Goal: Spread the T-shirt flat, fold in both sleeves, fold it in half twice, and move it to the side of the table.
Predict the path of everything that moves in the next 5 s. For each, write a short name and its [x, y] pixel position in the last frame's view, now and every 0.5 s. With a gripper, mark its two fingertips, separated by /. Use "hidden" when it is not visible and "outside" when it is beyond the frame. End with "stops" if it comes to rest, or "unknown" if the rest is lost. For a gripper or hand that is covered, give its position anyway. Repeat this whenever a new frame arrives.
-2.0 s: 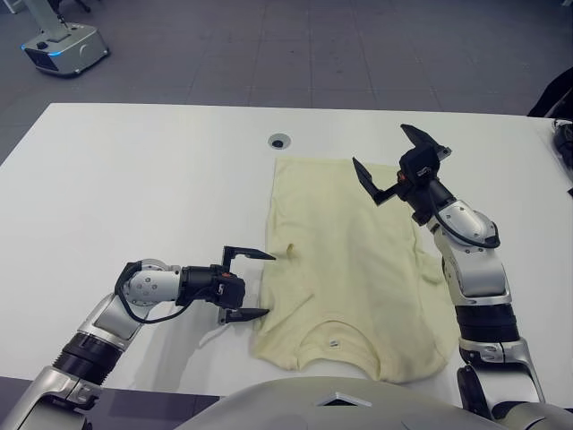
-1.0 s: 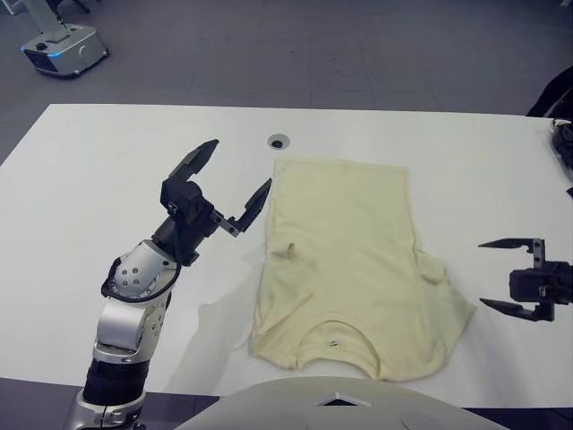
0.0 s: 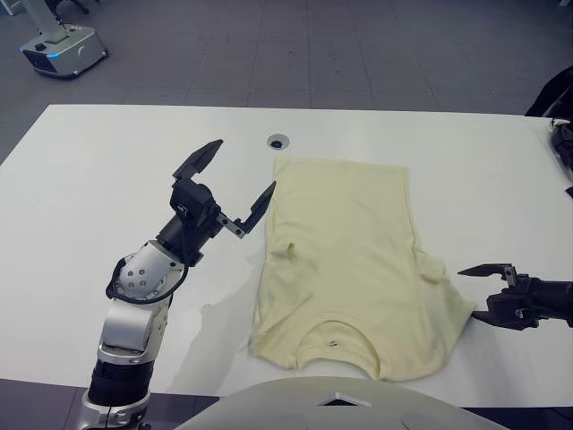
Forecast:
left gripper: [223, 140]/[276, 181] [225, 137]/[278, 180] [228, 139]/[280, 182] [233, 140]/[284, 184] [239, 138]/[289, 183] [243, 137]/[292, 182] [250, 142]/[296, 188] [270, 227]/[288, 287] [279, 292]/[279, 354] [276, 311]/[274, 361] [273, 328]/[269, 365]
right gripper: [457, 273]/[470, 314] [460, 290]/[469, 310] [459, 299]/[468, 307] [443, 284]/[452, 291] [406, 275]/[416, 284] [379, 278]/[386, 292] [385, 259]/[387, 292] [403, 291]/[395, 346] [408, 321]/[396, 383] [410, 322]/[399, 383] [412, 325]/[402, 382]

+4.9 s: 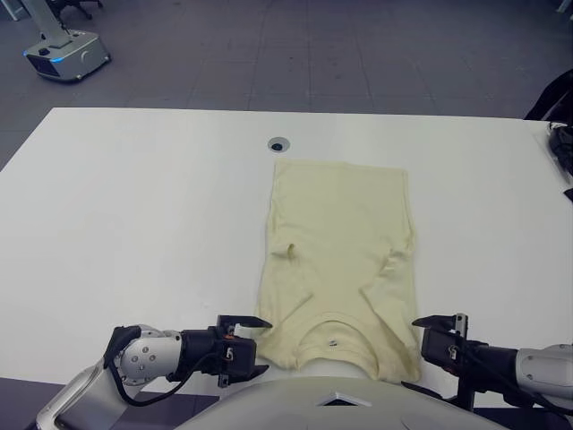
left gripper: [273, 326]/[269, 366] [271, 335]/[268, 359] [269, 343]/[267, 351] [271, 346]/[270, 354] [273, 343]/[271, 351] [275, 342]/[273, 350] [276, 341]/[274, 349] [277, 336]/[275, 344] [282, 310]/[280, 318] [278, 309]/[275, 319] [255, 281]/[253, 291]
right gripper: [412, 323]/[401, 383] [410, 331]/[404, 382] [408, 340]/[407, 381] [406, 361]/[407, 381] [412, 340]/[413, 390] [407, 343]/[409, 384] [401, 345]/[405, 378] [406, 344]/[407, 363] [418, 330]/[417, 340] [436, 308]/[441, 321] [450, 283]/[452, 298]

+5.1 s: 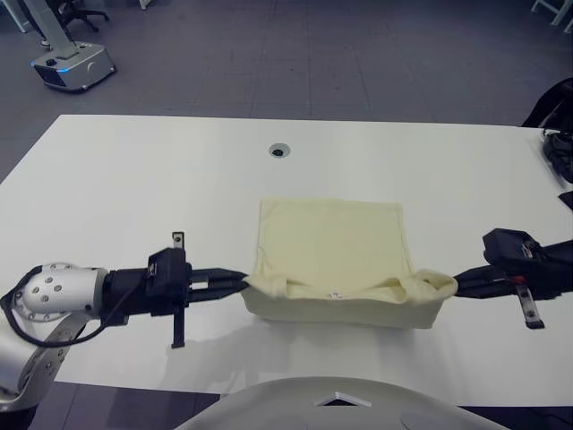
pale yellow T-shirt: [341, 267] [334, 251] [332, 243] [333, 238] [330, 233] [330, 232] [334, 232] [341, 236] [334, 252] [316, 269] [303, 278]
left gripper: [250, 276]/[249, 285] [269, 209]/[273, 215] [277, 182]/[280, 186] [275, 179]/[279, 184] [275, 170]/[283, 179] [262, 162]/[285, 184] [261, 182]/[287, 213] [266, 195]/[287, 232] [281, 180]/[296, 220] [288, 155]/[304, 201] [281, 169]/[294, 221]
right gripper: [453, 278]/[454, 293] [406, 243]/[402, 253] [403, 226]/[397, 234] [405, 220]/[400, 227] [399, 208]/[390, 217] [404, 184]/[385, 203] [409, 171]/[384, 201] [422, 177]/[397, 213] [393, 211]/[378, 253] [365, 241]/[352, 288] [353, 266]/[342, 319]

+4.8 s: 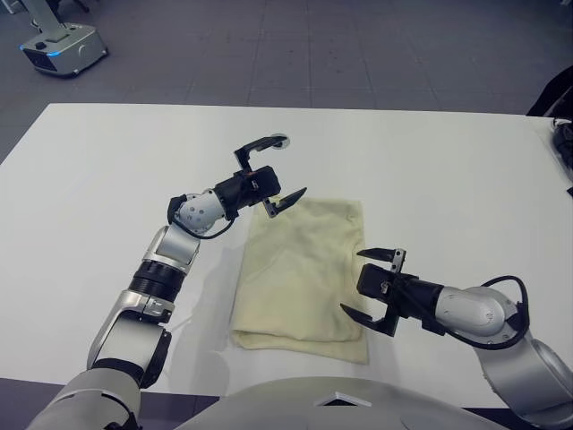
pale yellow T-shirt: [303, 279] [303, 278] [304, 278] [304, 276] [304, 275] [305, 276] [314, 293] [320, 321] [320, 309] [322, 295] [323, 281]
left gripper: [287, 138]/[307, 188] [272, 215]/[274, 270] [256, 291]/[241, 351] [260, 310]/[246, 353] [260, 319]/[251, 342] [255, 328]/[252, 335] [259, 337]/[258, 345] [253, 339]/[254, 348] [260, 295]/[264, 302] [261, 270]/[264, 281] [254, 247]/[263, 269]
right gripper: [356, 254]/[340, 304] [347, 285]/[345, 342] [338, 317]/[349, 380] [341, 324]/[346, 358] [346, 330]/[348, 342] [352, 331]/[354, 339] [382, 342]/[384, 351] [400, 336]/[400, 346] [376, 285]/[374, 294] [360, 249]/[358, 261] [362, 215]/[351, 238]

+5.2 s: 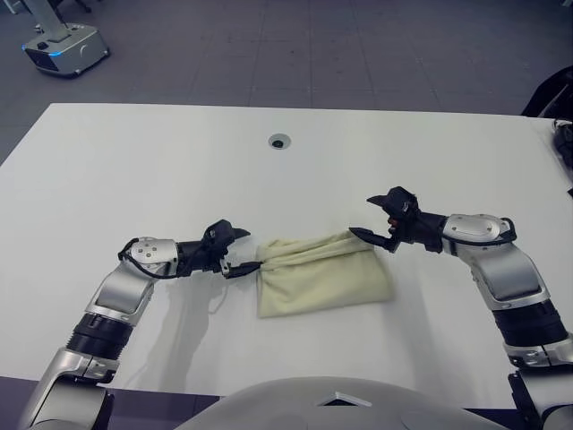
pale yellow T-shirt: [323, 275] [322, 271] [321, 267] [319, 262] [316, 257] [316, 256] [316, 256] [316, 256] [316, 256] [317, 254] [317, 250]
left gripper: [251, 234]/[263, 262] [260, 233]/[274, 269] [269, 233]/[284, 276] [267, 226]/[285, 270] [255, 216]/[277, 254] stops
right gripper: [366, 200]/[349, 228] [361, 205]/[343, 238] [356, 209]/[336, 248] [353, 209]/[331, 250] [355, 200]/[331, 239] [361, 185]/[334, 222] [346, 185]/[319, 224] [326, 199]/[306, 239] [335, 191]/[313, 231] [342, 181]/[319, 219] [353, 163]/[326, 199]

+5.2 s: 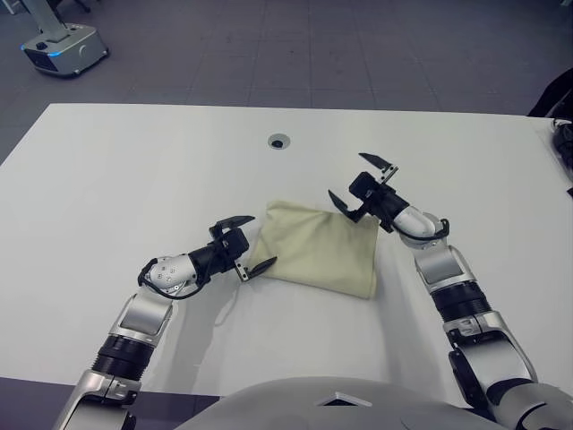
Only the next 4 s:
pale yellow T-shirt: [318, 249] [318, 249] [322, 241] [326, 233] [362, 227] [422, 225] [454, 224] stops
left gripper: [255, 218]/[278, 257] [256, 218]/[278, 257] [232, 181]/[261, 213] [208, 145]/[245, 168] [199, 126]/[240, 146] [192, 132]/[232, 153] [177, 121]/[223, 143] [167, 96]/[227, 115] [170, 92]/[239, 104]
right gripper: [358, 153]/[329, 190] [378, 141]/[340, 176] [344, 163]/[314, 197] [310, 185]/[287, 219] [331, 191]/[308, 213] [418, 186]/[380, 192] [479, 157]/[428, 158] [490, 103]/[430, 107] [482, 86]/[414, 87]

